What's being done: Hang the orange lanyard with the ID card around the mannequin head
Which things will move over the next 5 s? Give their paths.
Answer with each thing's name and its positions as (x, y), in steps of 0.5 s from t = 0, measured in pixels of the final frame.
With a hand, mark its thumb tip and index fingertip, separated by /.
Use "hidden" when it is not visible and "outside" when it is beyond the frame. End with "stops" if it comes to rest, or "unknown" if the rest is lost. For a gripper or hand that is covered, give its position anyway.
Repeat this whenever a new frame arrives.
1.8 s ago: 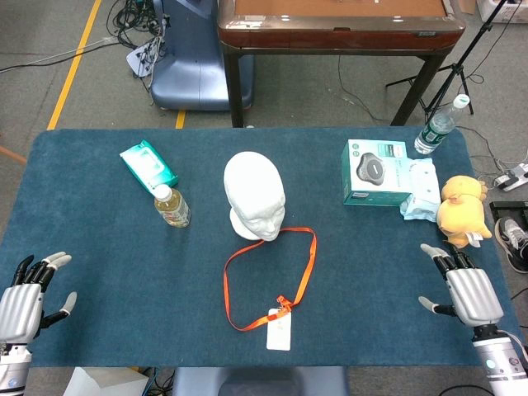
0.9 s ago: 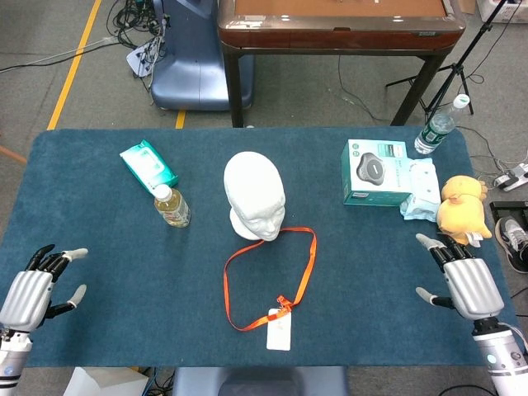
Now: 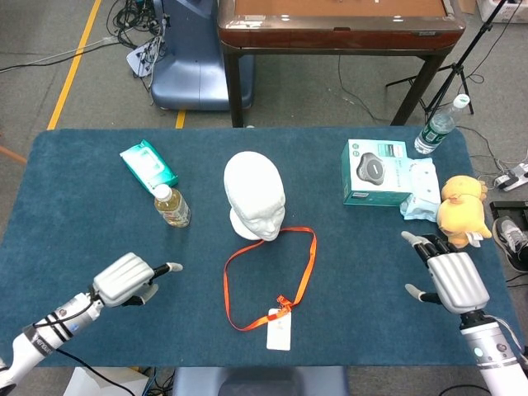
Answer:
orange lanyard with ID card: (272, 290) (272, 290) (272, 290) (272, 290) (272, 290) (268, 291) (259, 291) stops
left robot hand: (157, 286)/(182, 268) (198, 283)/(223, 271) (208, 284)/(230, 273) (215, 285)/(234, 277) (211, 288)/(227, 281) (199, 288)/(213, 281) (174, 287)/(187, 279) (168, 288)/(182, 279) (171, 286)/(189, 275) (165, 283)/(184, 271) (161, 283)/(179, 271)
right robot hand: (406, 286)/(403, 233) (404, 288)/(400, 237) (407, 288)/(404, 237) (411, 289)/(409, 237) (416, 290)/(414, 238) (416, 291)/(415, 239) (413, 291)/(411, 239) (404, 287)/(396, 240) (369, 272)/(346, 245) (325, 276)/(302, 253) (317, 282)/(297, 263)

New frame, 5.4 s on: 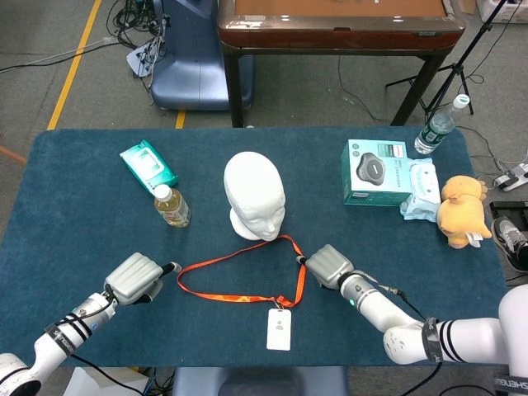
orange lanyard with ID card: (257, 291) (261, 294) (270, 295) stops
left robot hand: (161, 283)/(179, 271) (161, 284)/(180, 274) (163, 287)/(182, 276) (164, 289)/(182, 276) (166, 293)/(183, 268) (199, 290)/(200, 260) (216, 284)/(216, 253) (219, 277)/(217, 256) (210, 271)/(214, 255) (209, 271)/(212, 258) (208, 269)/(210, 260)
right robot hand: (317, 280)/(299, 259) (333, 282)/(316, 262) (349, 285)/(332, 264) (343, 280)/(326, 259) (340, 260)/(328, 241) (360, 255)/(355, 231) (369, 255)/(365, 231) (372, 257)/(368, 234) stops

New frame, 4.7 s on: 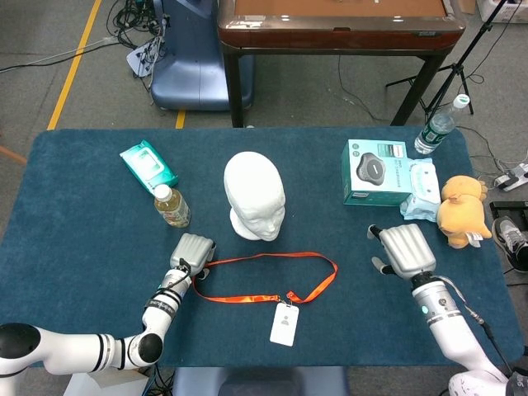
right robot hand: (373, 259)/(369, 237) (374, 260)/(370, 238) (365, 264)/(360, 241) (355, 264)/(350, 241) (339, 263)/(334, 241) (324, 262)/(319, 243) (313, 262)/(308, 247) (308, 262)/(305, 249) (310, 260)/(307, 251) stops

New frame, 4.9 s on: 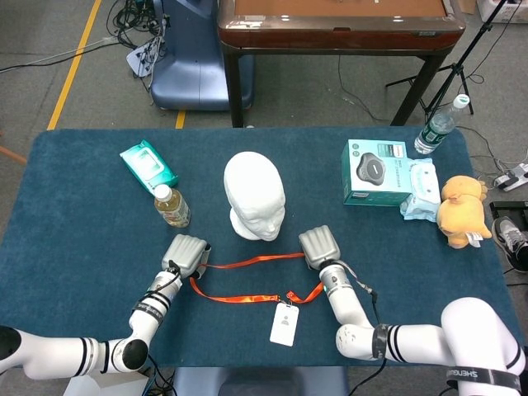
orange lanyard with ID card: (267, 295) (266, 295) (266, 295) (268, 280) (270, 257) (271, 238) (270, 219) (271, 212) (273, 205) stops
left robot hand: (204, 266)/(205, 263) (202, 264)/(203, 261) (205, 259)/(206, 255) (208, 235)/(208, 230) (213, 213)/(213, 208) (213, 188)/(213, 183) (203, 165)/(202, 160) (207, 155)/(206, 150) (210, 148)/(208, 143) stops
right robot hand: (308, 258)/(306, 253) (305, 258)/(304, 253) (306, 256)/(308, 251) (313, 241)/(315, 236) (320, 226)/(323, 221) (323, 207)/(327, 202) (332, 192)/(337, 188) (336, 186)/(340, 181) (336, 175)/(340, 171) (331, 170)/(335, 166) (326, 165)/(331, 162)

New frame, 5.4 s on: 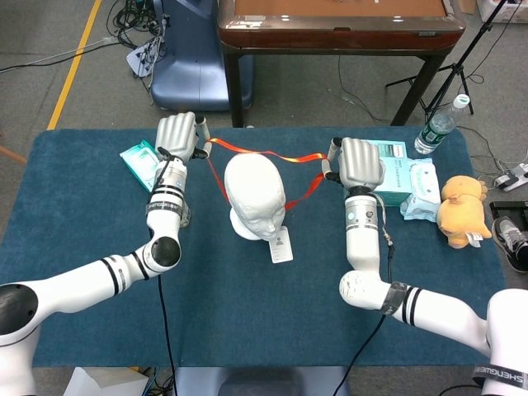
orange lanyard with ID card: (269, 201) (265, 211) (261, 220) stops
left robot hand: (210, 144)/(208, 139) (215, 152)/(208, 117) (216, 162)/(207, 108) (195, 170)/(182, 116) (161, 178)/(141, 126) (129, 200)/(108, 150) (101, 227)/(80, 180) (98, 233)/(75, 187) (97, 235)/(75, 190) (96, 237)/(74, 192) (99, 237)/(78, 194)
right robot hand: (324, 161)/(329, 158) (318, 171)/(327, 139) (316, 189)/(323, 135) (334, 218)/(335, 165) (361, 251)/(355, 204) (361, 277)/(353, 231) (339, 293)/(333, 246) (307, 281)/(301, 241) (297, 269)/(290, 236) (292, 258)/(284, 232) (290, 255)/(282, 230)

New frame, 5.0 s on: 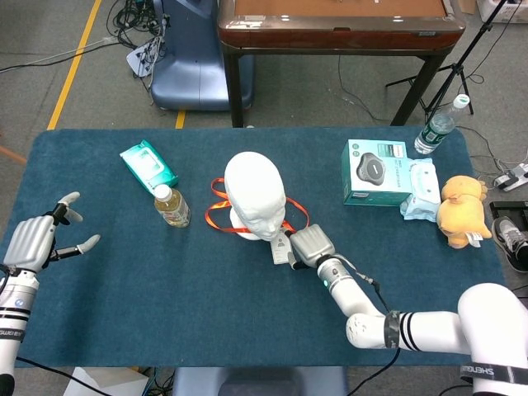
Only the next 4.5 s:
orange lanyard with ID card: (260, 223) (260, 224) (260, 230) (260, 233) (260, 234) (258, 238) (255, 244) stops
left robot hand: (99, 237)/(78, 194) (98, 238)/(79, 196) (100, 241)/(81, 198) (101, 243)/(82, 200) (101, 244)/(82, 201) (100, 245)/(82, 202) (99, 245)/(80, 202) (96, 246)/(77, 202) (87, 251)/(64, 206) (77, 261)/(50, 213)
right robot hand: (290, 255)/(282, 230) (288, 257)/(281, 233) (289, 269)/(281, 245) (289, 270)/(280, 245) (289, 276)/(280, 252) (288, 294)/(278, 270) (292, 292)/(280, 266) (309, 279)/(299, 250) (368, 259)/(368, 219) (405, 263)/(418, 215)

